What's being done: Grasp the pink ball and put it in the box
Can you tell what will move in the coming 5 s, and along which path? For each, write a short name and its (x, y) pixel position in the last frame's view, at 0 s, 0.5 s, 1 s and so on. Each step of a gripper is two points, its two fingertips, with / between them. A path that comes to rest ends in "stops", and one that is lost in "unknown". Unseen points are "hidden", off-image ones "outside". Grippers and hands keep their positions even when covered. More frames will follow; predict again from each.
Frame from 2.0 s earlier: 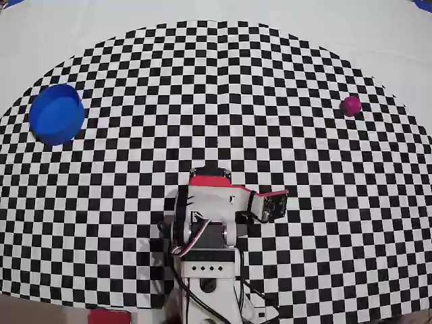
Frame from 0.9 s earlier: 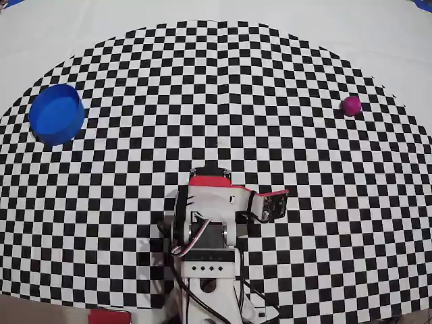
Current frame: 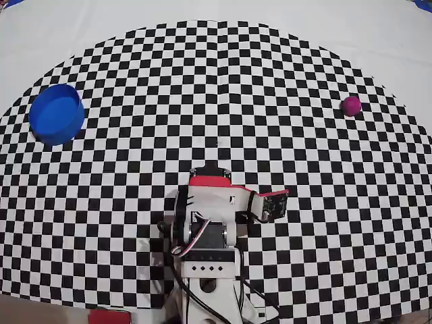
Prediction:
gripper: (215, 151)/(215, 151) (215, 151)/(215, 151) (215, 151)/(215, 151) (215, 151)/(215, 151) (215, 151)/(215, 151) (215, 151)/(215, 151) (215, 151)/(215, 151) (215, 151)/(215, 151) (215, 151)/(215, 151) (215, 106)/(215, 93) (225, 89)/(205, 71)

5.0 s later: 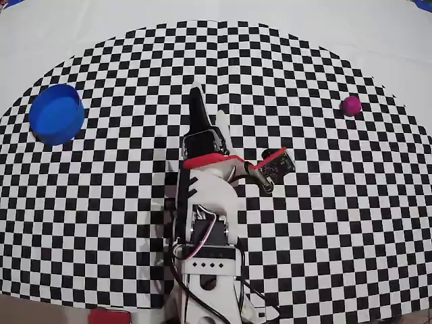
gripper: (225, 89)/(205, 71) (227, 85)/(192, 81) (229, 83)/(193, 82) (254, 84)/(218, 79) (294, 97)/(260, 85) (331, 117)/(300, 99) (337, 125)/(308, 106) (337, 126)/(308, 108) (341, 125)/(313, 106) (349, 124)/(323, 105) (355, 116)/(330, 99)

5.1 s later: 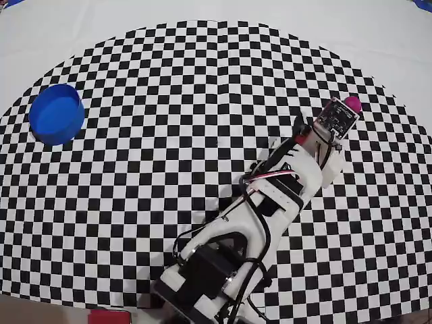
gripper: (356, 115)/(331, 98) (360, 110)/(336, 93) (367, 108)/(344, 92) (372, 105)/(350, 89) (375, 102)/(353, 86) (376, 100)/(355, 84) (378, 97)/(358, 82) (380, 95)/(360, 80) (381, 95)/(361, 80) (383, 97)/(364, 82) (385, 94)/(366, 79)

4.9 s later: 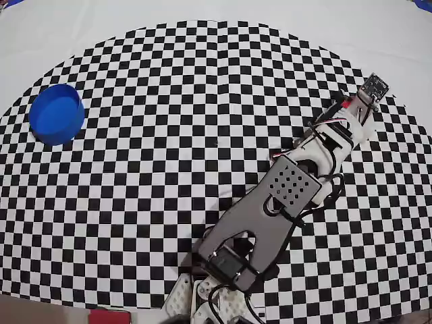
gripper: (385, 94)/(366, 80) (386, 93)/(367, 79) (388, 89)/(369, 74) (386, 92)/(367, 77) (383, 93)/(365, 79) (380, 93)/(361, 79) (380, 94)/(372, 88) (380, 94)/(372, 88) (382, 84)/(374, 79) (388, 72)/(380, 65) (390, 64)/(381, 58)

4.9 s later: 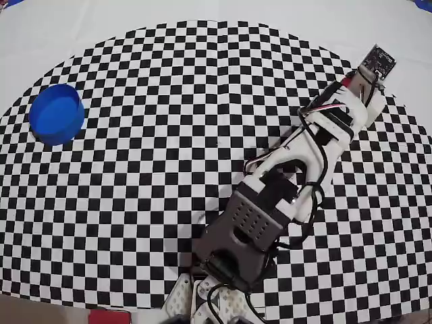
pink ball: hidden hidden hidden hidden hidden hidden hidden (138, 111) (112, 131) (98, 139) hidden
gripper: (390, 65)/(381, 58) (389, 64)/(379, 57) (385, 78)/(374, 70) (370, 95)/(359, 86) (304, 76)/(291, 71) (246, 64)/(232, 62) (191, 69)/(178, 71) (143, 75)/(130, 80) (104, 100)/(92, 107) (96, 110)/(85, 118) (84, 102)/(74, 109)

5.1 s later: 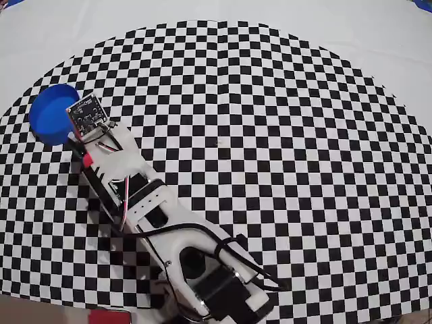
gripper: (82, 102)/(72, 109) (72, 96)/(63, 103) (66, 94)/(57, 101) (62, 89)/(54, 96) (59, 85)/(51, 92) (56, 83)/(49, 89) (55, 80)/(47, 86) (56, 77)/(48, 83) (56, 79)/(49, 85) (55, 79)/(48, 85) (55, 79)/(41, 90)

